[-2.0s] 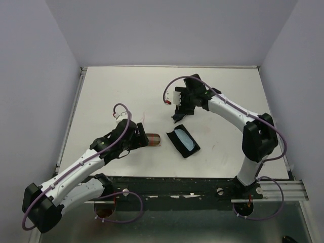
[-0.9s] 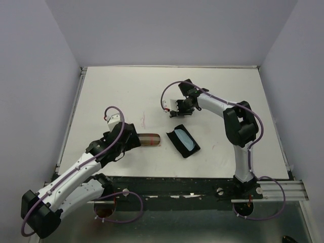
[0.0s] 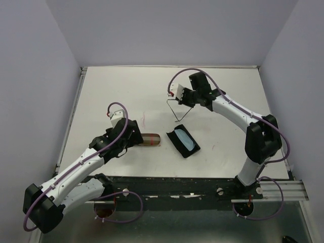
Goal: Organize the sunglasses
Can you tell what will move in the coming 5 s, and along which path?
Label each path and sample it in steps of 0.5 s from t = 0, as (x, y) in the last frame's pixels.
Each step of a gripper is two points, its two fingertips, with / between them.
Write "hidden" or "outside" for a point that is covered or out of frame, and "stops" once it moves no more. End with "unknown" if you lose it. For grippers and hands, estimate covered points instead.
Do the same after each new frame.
dark aviator sunglasses: (181, 104) (180, 81) (181, 91) (181, 100) (180, 113) (180, 130) (185, 138) (185, 139) (184, 134) (183, 129) (183, 125)
robot's left gripper: (124, 141)/(140, 136) (130, 129)/(146, 124) (137, 125)/(152, 123) (159, 104)/(175, 103) (166, 107)/(181, 107) (149, 134)/(164, 133) (152, 151)/(165, 149) (162, 148)/(173, 147) (168, 133)/(175, 133) (166, 130)/(173, 131) (161, 131)/(168, 131)
robot's right gripper: (181, 101)/(181, 101) (182, 77)/(182, 77) (185, 96)/(185, 96) (183, 101)/(183, 101) (186, 112)/(186, 112) (182, 130)/(182, 130) (185, 136)/(185, 136) (186, 134)/(186, 134) (183, 128)/(183, 128) (186, 125)/(186, 125) (184, 124)/(184, 124)

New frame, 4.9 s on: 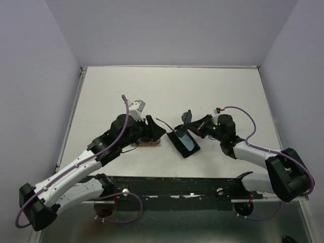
dark aviator sunglasses: (183, 125) (183, 125) (184, 125) (184, 126) (182, 127) (173, 137) (172, 140) (172, 140) (174, 140) (176, 140) (178, 141)
robot's left gripper: (158, 130)/(166, 130) (177, 119)/(178, 119) (181, 124)/(184, 124) (182, 121)/(186, 122) (184, 122)/(184, 122) (174, 129)/(174, 129) (171, 132)/(171, 132) (171, 132)/(171, 132) (172, 132)/(172, 132) (174, 131)/(174, 131) (176, 135)/(176, 135)
robot's right gripper: (185, 125)/(185, 125) (183, 125)/(183, 125) (184, 126)/(184, 126) (184, 127)/(184, 127) (184, 128)/(185, 129) (189, 126)/(195, 130) (195, 129)/(203, 135) (193, 133)/(200, 138) (188, 137)/(194, 141) (188, 139)/(193, 143) (187, 140)/(192, 145)

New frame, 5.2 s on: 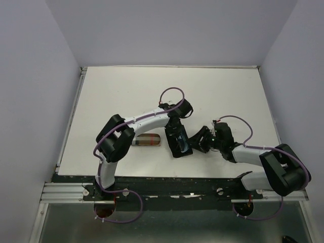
robot's left gripper: (176, 134)/(176, 134) (176, 134)/(176, 134) (178, 135)/(178, 135) (181, 137)/(181, 137) (184, 139)/(184, 139) (184, 139)/(186, 139) (183, 139)/(189, 138) (170, 134)/(187, 132) (165, 130)/(180, 128) (169, 135)/(183, 132) (174, 140)/(187, 138)
robot's right gripper: (186, 141)/(191, 145) (186, 140)/(191, 145) (186, 140)/(190, 145) (186, 141)/(190, 146) (186, 142)/(189, 146) (186, 143)/(189, 147) (186, 143)/(189, 147) (188, 137)/(194, 142) (183, 135)/(194, 139) (184, 135)/(193, 138) (190, 137)/(195, 138)

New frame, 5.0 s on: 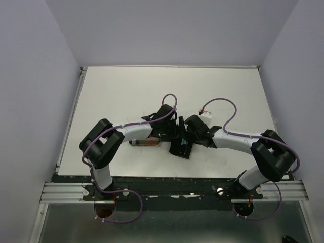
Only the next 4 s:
robot's left gripper: (175, 140)/(188, 138) (168, 143)/(182, 141) (164, 139)/(170, 138) (173, 141)/(178, 141) (177, 142)/(183, 142) (179, 142)/(185, 142) (179, 142)/(185, 142) (165, 127)/(180, 125) (115, 125)/(131, 117)
robot's right gripper: (190, 137)/(195, 138) (188, 138)/(196, 139) (192, 138)/(198, 140) (192, 139)/(195, 140) (191, 140)/(196, 142) (193, 136)/(200, 139) (191, 136)/(194, 137) (193, 124)/(204, 131) (225, 109)/(238, 121)

